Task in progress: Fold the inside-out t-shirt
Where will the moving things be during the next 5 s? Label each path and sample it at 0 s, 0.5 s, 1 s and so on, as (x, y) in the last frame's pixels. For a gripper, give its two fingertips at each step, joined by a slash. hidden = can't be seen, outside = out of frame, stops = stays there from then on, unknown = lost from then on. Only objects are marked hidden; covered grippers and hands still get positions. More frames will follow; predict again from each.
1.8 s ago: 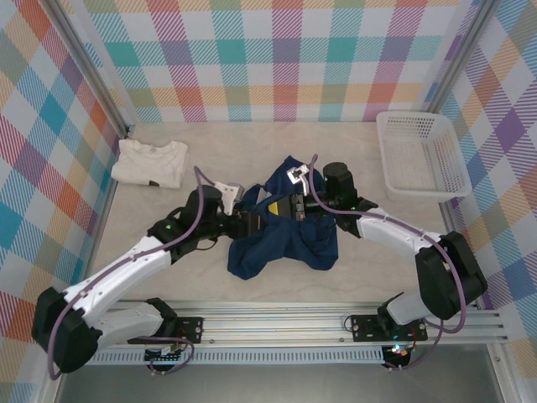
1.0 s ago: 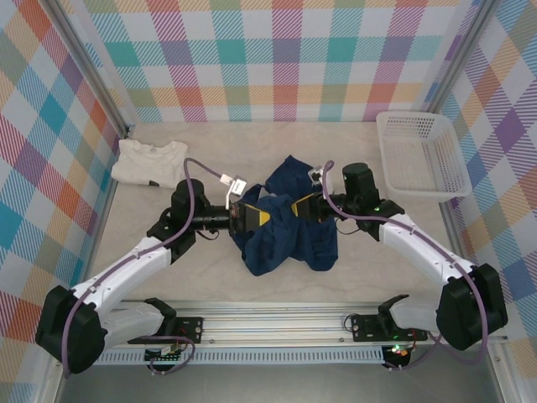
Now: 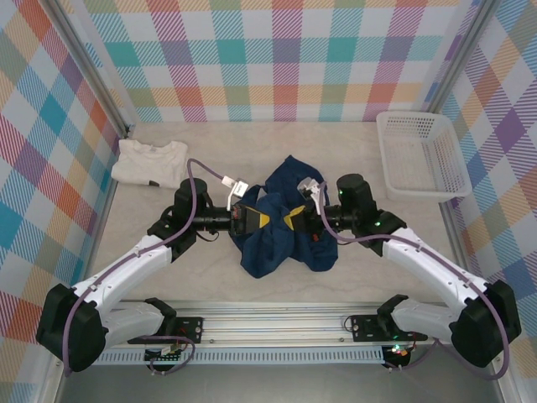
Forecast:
robot's left gripper: (268, 218)/(268, 218) (256, 213)/(261, 214) (255, 215)/(266, 218) (280, 204)/(280, 204) (269, 205)/(269, 206) (267, 212)/(267, 212) (267, 214)/(267, 214) (263, 212)/(264, 215) (255, 209)/(266, 224) (275, 208)/(275, 208) (269, 205)/(269, 205)
robot's right gripper: (286, 218)/(286, 218) (290, 217)/(290, 217) (287, 212)/(287, 212) (287, 214)/(287, 214) (293, 215)/(295, 213) (298, 218)/(304, 209) (281, 220)/(283, 213) (279, 215)/(279, 215) (275, 205)/(275, 205) (274, 205)/(274, 205) (280, 229)/(285, 220)

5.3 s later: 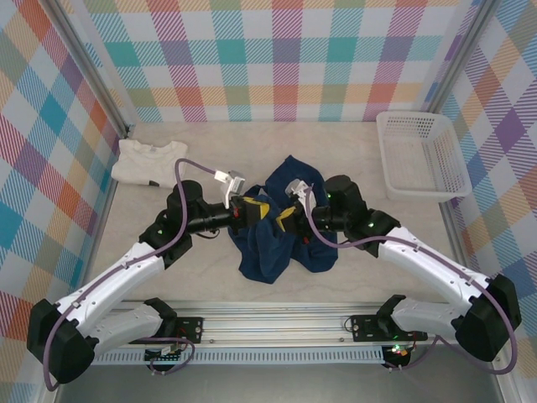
robot's left gripper: (268, 206)/(268, 206) (255, 211)/(260, 215) (236, 210)/(250, 218) (267, 219)/(273, 226) (274, 207)/(280, 213) (278, 205)/(278, 205) (272, 199)/(272, 199) (268, 201)/(268, 201) (269, 196)/(270, 196) (270, 195)/(270, 195) (261, 194)/(261, 194)
robot's right gripper: (278, 220)/(278, 220) (285, 214)/(285, 214) (284, 211)/(284, 211) (284, 208)/(284, 208) (284, 209)/(284, 209) (286, 207)/(289, 204) (284, 219)/(293, 206) (288, 211)/(288, 211) (293, 212)/(303, 203) (272, 217)/(278, 209) (278, 210)/(278, 210)

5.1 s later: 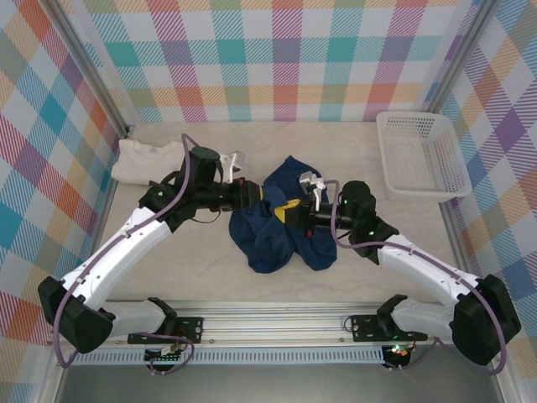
robot's left gripper: (258, 194)/(261, 194) (257, 203)/(266, 206) (270, 206)/(275, 209) (274, 207)/(274, 207) (265, 195)/(265, 195) (271, 198)/(271, 198) (245, 192)/(261, 195) (263, 209)/(280, 215) (274, 211)/(283, 215) (273, 208)/(280, 211) (274, 205)/(274, 205)
robot's right gripper: (277, 210)/(277, 210) (277, 205)/(277, 205) (277, 208)/(277, 208) (278, 209)/(278, 209) (280, 213)/(289, 204) (271, 221)/(273, 218) (298, 199)/(298, 199) stops

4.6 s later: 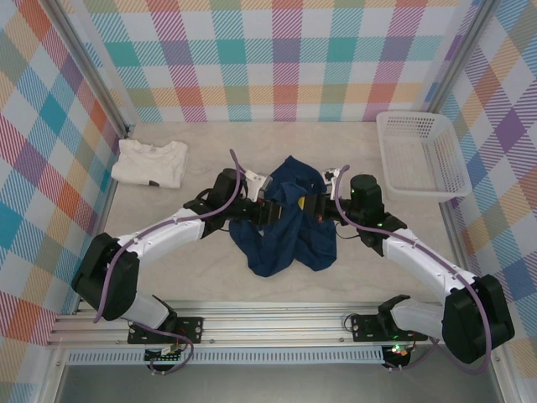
navy blue t-shirt: (285, 219) (285, 219) (272, 220) (264, 221) (264, 212) (265, 217) stops
robot's left gripper: (272, 207)/(280, 210) (266, 200)/(266, 200) (202, 177)/(203, 177) (203, 181)/(204, 181) (187, 177)/(188, 177) (178, 180)/(178, 179) (191, 198)/(192, 198) (193, 198)/(194, 198) (189, 197)/(189, 197) stops
robot's right gripper: (300, 200)/(300, 200) (293, 203)/(295, 203) (301, 198)/(317, 196) (289, 218)/(304, 217) (328, 186)/(328, 186) (337, 194)/(337, 194) (317, 222)/(330, 220) (307, 222)/(318, 218) (338, 211)/(339, 211) (336, 211)/(341, 213) (334, 212)/(340, 213)

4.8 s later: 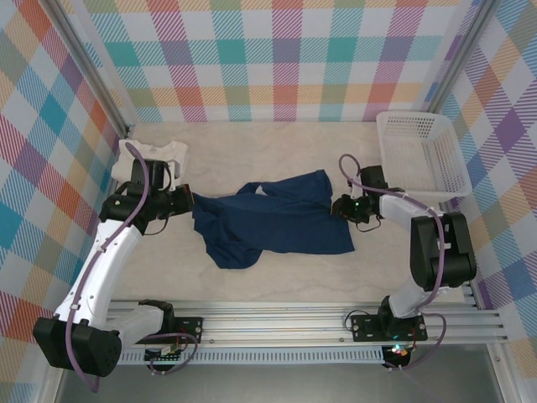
navy blue t-shirt: (268, 220) (266, 215) (265, 209) (263, 205) (259, 207) (255, 208) (252, 204) (249, 201) (250, 195) (254, 189) (254, 185)
robot's left gripper: (188, 199)/(188, 199) (189, 199)/(189, 199) (189, 197)/(190, 197) (158, 155)/(158, 155) (55, 111)/(56, 111) (78, 72)/(78, 72) (178, 106)/(189, 101) (194, 172)/(208, 163) (204, 224)/(219, 217) (214, 205)/(228, 199) (213, 204)/(228, 198)
robot's right gripper: (334, 212)/(340, 214) (337, 211)/(339, 211) (340, 212)/(340, 212) (369, 131)/(369, 131) (424, 109)/(425, 109) (428, 94)/(428, 94) (339, 111)/(347, 112) (313, 203)/(330, 202) (330, 234)/(334, 234) (353, 199)/(353, 199) (351, 204)/(361, 204)

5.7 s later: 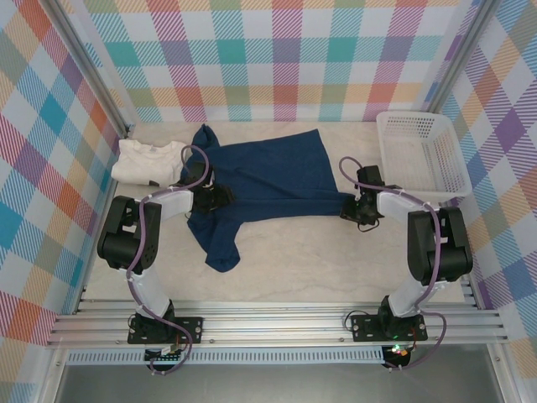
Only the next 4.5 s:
robot's left gripper: (214, 204)/(228, 198) (214, 204)/(228, 198) (214, 204)/(228, 198) (213, 204)/(227, 198) (214, 204)/(228, 198) (202, 229)/(221, 223) (207, 245)/(222, 241) (218, 240)/(224, 239) (261, 234)/(268, 234) (215, 247)/(232, 245)
robot's right gripper: (345, 215)/(352, 217) (349, 209)/(356, 212) (347, 210)/(352, 212) (356, 202)/(356, 202) (352, 192)/(352, 192) (347, 192)/(347, 192) (344, 194)/(344, 194) (344, 194)/(344, 194) (343, 194)/(343, 194) (337, 198)/(337, 198)

